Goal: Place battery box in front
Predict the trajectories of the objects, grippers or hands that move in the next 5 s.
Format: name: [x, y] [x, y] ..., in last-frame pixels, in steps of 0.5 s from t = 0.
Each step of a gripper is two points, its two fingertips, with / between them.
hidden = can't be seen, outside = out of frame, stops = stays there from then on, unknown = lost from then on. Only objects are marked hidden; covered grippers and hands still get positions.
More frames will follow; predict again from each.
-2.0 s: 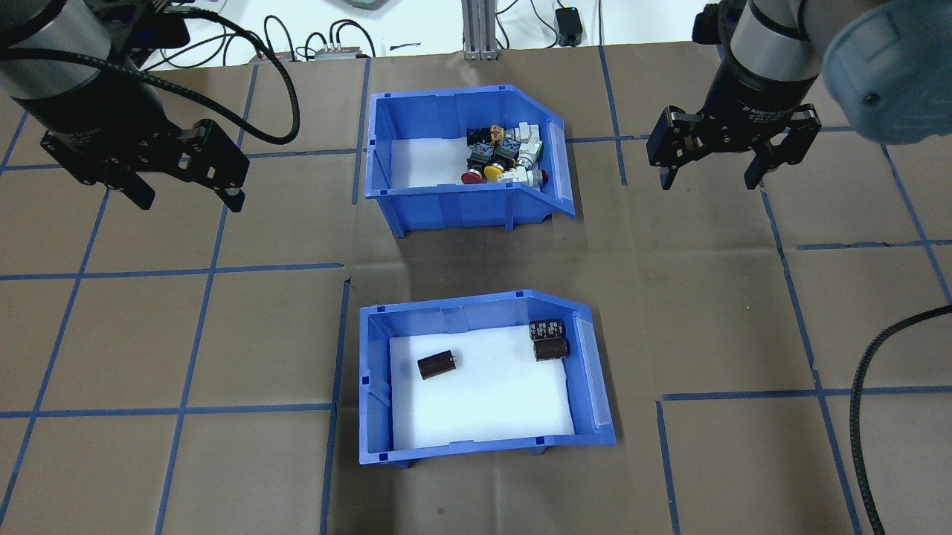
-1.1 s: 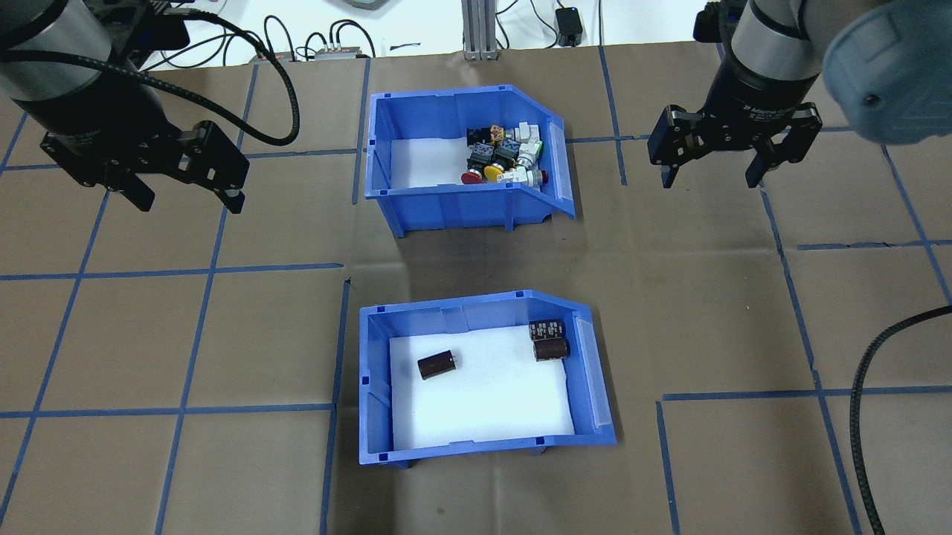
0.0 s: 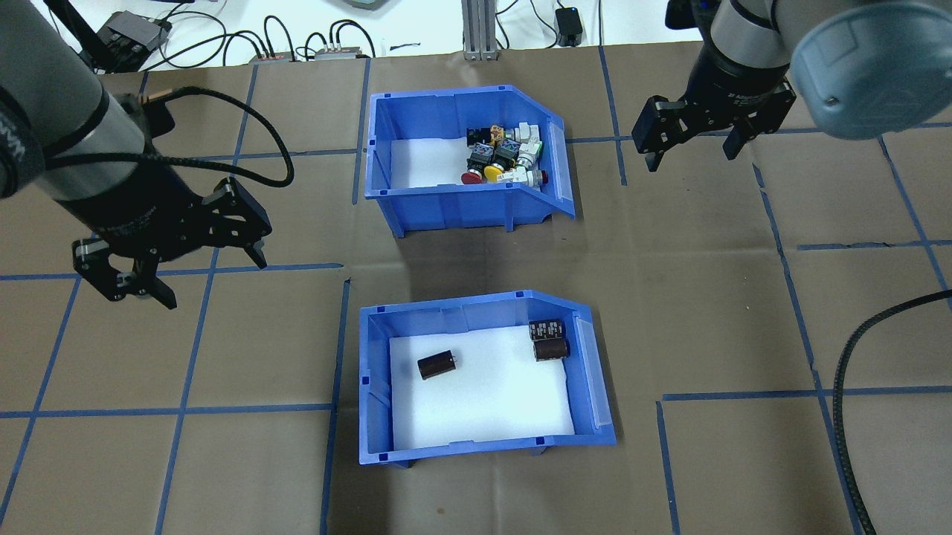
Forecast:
blue bin with black batteries: [485, 376] [485, 376] [485, 376] [485, 376] [485, 376] [485, 376] [485, 376] [485, 377] [489, 378] [492, 372] [429, 335]
blue bin with push buttons: [469, 159] [469, 159] [469, 159] [469, 159] [469, 159] [469, 159] [469, 159] [469, 159] [477, 151] [529, 101] [635, 65]
robot's left gripper: [176, 301]/[258, 265] [228, 381]/[295, 322] [329, 435]/[366, 360] [426, 463]/[423, 387] [463, 490]/[448, 417] [467, 497]/[452, 431] [468, 494]/[459, 444] [470, 464]/[470, 464] [481, 454]/[481, 454] [474, 452]/[474, 452] [398, 414]/[398, 414]
robot's right gripper: [652, 165]/[724, 154] [613, 147]/[674, 121] [510, 137]/[550, 95] [449, 181]/[462, 129] [438, 216]/[439, 166] [436, 230]/[437, 183] [438, 231]/[439, 191] [441, 208]/[441, 207] [449, 192]/[449, 192] [503, 141]/[503, 141] [613, 94]/[613, 94]

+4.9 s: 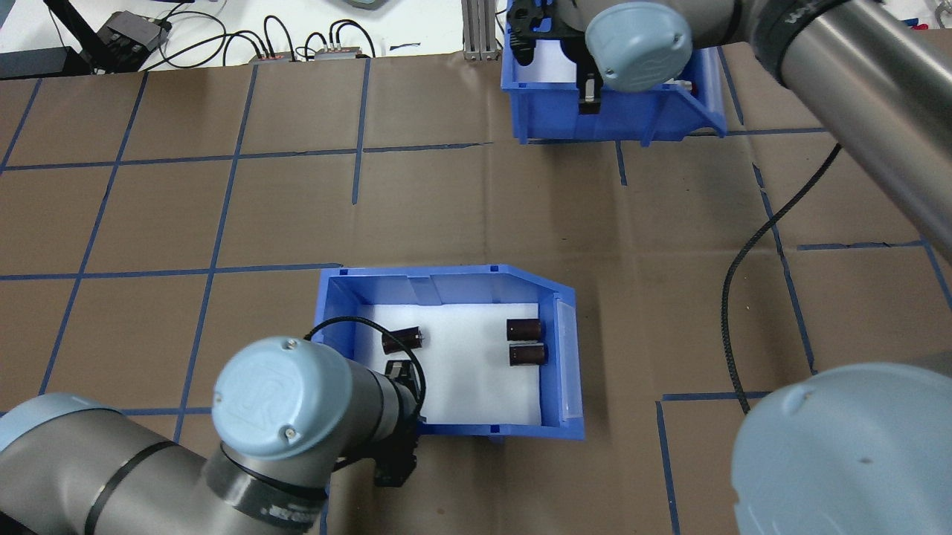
blue bin with black batteries: [449, 351] [366, 283] [319, 199] [365, 149] [429, 140] [478, 146] [495, 156] [499, 164] stops
blue bin with push buttons: [611, 62] [712, 73] [787, 122] [804, 170] [804, 189] [797, 202] [785, 240] [778, 271] [769, 292] [731, 303] [689, 314]
robot's left gripper: [421, 429]/[421, 429] [318, 354]/[318, 354] [276, 250]/[276, 250] [330, 185]/[330, 185] [403, 182]/[403, 182] [458, 189]/[458, 189] [476, 199]/[476, 199] [483, 222]/[482, 185] [465, 229]/[465, 182] [403, 202]/[411, 150] [279, 180]/[332, 134]
robot's right gripper: [586, 102]/[586, 102] [703, 97]/[703, 97] [795, 156]/[795, 156] [819, 223]/[819, 223] [821, 239]/[821, 239] [812, 250]/[812, 250] [802, 289]/[802, 289] [797, 328]/[797, 328] [785, 354]/[785, 354] [741, 364]/[741, 364] [690, 379]/[690, 379]

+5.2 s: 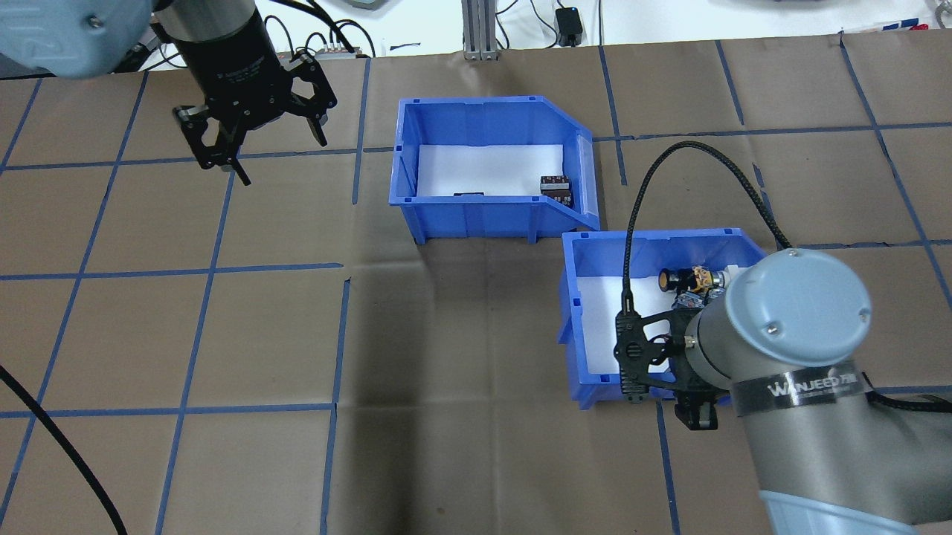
blue bin with push buttons: [677, 318] [623, 324] [572, 327] [559, 330] stops
robot's left gripper: [252, 179]/[320, 143] [217, 154]/[300, 145] [205, 133]/[289, 130] [211, 96]/[293, 100] [224, 100]/[304, 105] [225, 103]/[304, 109] [225, 103]/[304, 109] [225, 105]/[304, 110] [226, 108]/[305, 113] [223, 116]/[302, 122] [224, 117]/[302, 124]
robot's right gripper: [674, 382]/[674, 382] [607, 390]/[607, 390] [550, 393]/[550, 393] [536, 397]/[536, 397] [532, 436]/[531, 367] [539, 413]/[540, 344] [576, 336]/[589, 268] [643, 264]/[674, 201] [731, 185]/[795, 141] [699, 156]/[779, 160] [690, 129]/[771, 139]

